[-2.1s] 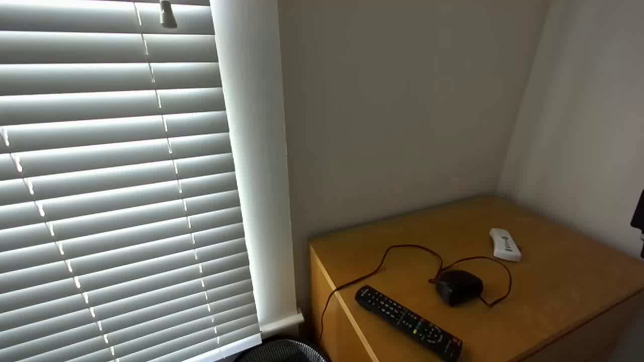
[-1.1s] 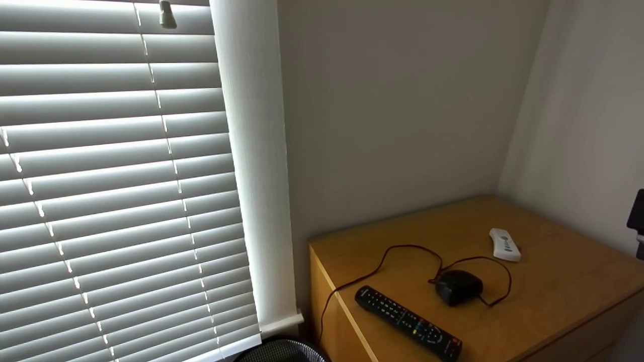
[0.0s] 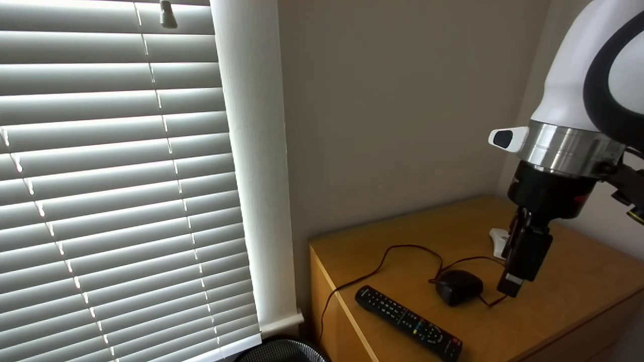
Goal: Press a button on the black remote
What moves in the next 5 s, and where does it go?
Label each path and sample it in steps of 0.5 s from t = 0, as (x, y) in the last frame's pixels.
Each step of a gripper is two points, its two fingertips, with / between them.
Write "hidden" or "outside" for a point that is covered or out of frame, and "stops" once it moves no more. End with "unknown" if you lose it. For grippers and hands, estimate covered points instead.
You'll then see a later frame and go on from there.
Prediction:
black robot gripper: (506, 294)/(506, 255) (493, 284)/(479, 250) (472, 281)/(453, 250) (439, 287)/(428, 259) (416, 290)/(409, 269) (408, 289)/(398, 281) (401, 289)/(386, 293) (394, 289)/(382, 292) (392, 292)/(382, 294) (389, 293)/(380, 296) (386, 294)/(380, 297)

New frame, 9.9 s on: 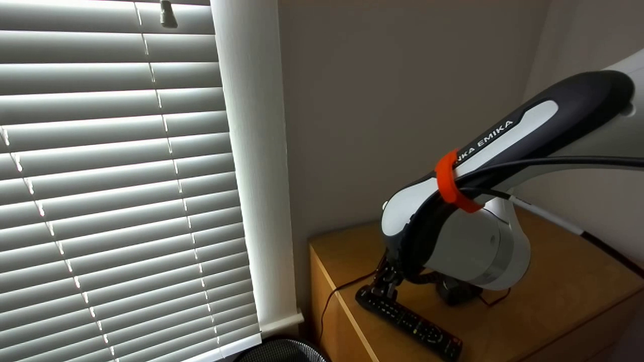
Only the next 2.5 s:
black robot gripper: (378, 296)/(375, 298) (377, 296)/(374, 298) (376, 295)/(373, 297) (375, 283)/(374, 283) (415, 262)/(414, 259) (457, 239)/(457, 235)

